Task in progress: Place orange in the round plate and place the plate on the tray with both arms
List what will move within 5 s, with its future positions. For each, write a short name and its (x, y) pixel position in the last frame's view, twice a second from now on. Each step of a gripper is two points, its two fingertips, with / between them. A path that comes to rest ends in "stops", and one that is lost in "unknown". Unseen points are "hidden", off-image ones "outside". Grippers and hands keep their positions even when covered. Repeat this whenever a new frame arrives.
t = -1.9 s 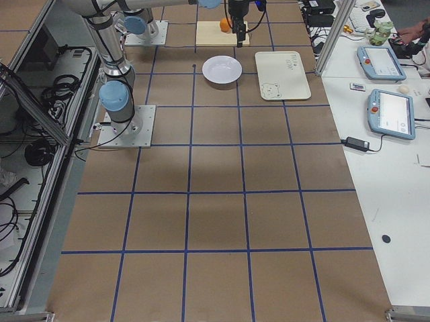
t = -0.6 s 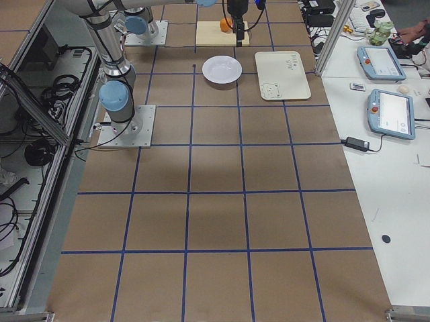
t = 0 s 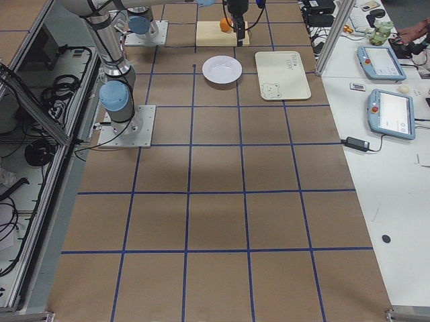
orange: (226, 25) (226, 25) (226, 25) (227, 24) (227, 31) (224, 48) (222, 62) (222, 68) stops
robot's left gripper: outside/(225, 6) (229, 14)/(220, 20) (229, 22)/(221, 28) (230, 22)/(224, 27) (227, 27)/(225, 32) (223, 45)/(225, 52) (220, 61)/(223, 67) (223, 56)/(227, 63) (225, 28)/(229, 34) (216, 2)/(219, 8) outside
robot's right gripper: (237, 33)/(240, 46) (237, 33)/(241, 45) (237, 32)/(240, 45) (237, 32)/(240, 45) (236, 33)/(240, 45) (236, 33)/(240, 45) (237, 33)/(240, 46) (237, 33)/(240, 45) (237, 34)/(241, 46) (242, 40)/(245, 55) (235, 58)/(237, 74)

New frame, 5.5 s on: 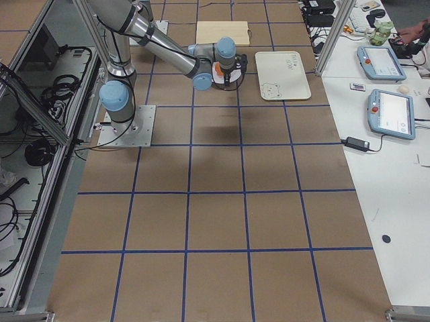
white round plate: (222, 70) (222, 70) (222, 70) (222, 70) (225, 69) (229, 67) (236, 64) (254, 55) (267, 60) (279, 68) (280, 69)
robot's right gripper: (228, 68)/(227, 84) (225, 73)/(224, 89) (222, 75)/(221, 90) (221, 77)/(220, 88) (221, 82)/(221, 85) (223, 81)/(223, 82) (233, 76)/(233, 77) (253, 66)/(253, 67) (276, 70)/(276, 71) (276, 76)/(276, 77) (275, 77)/(275, 78)

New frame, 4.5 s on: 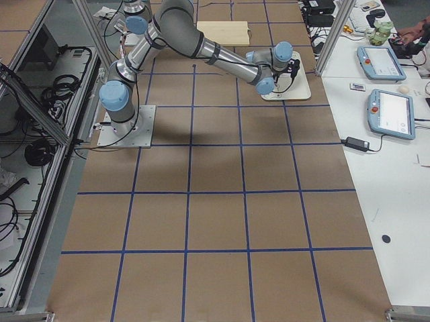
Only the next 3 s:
robot's right gripper: (276, 76)/(276, 77) (275, 77)/(275, 78) (281, 74)/(280, 81) (284, 66)/(283, 81) (262, 48)/(263, 62) (235, 26)/(239, 40) (230, 34)/(235, 46)

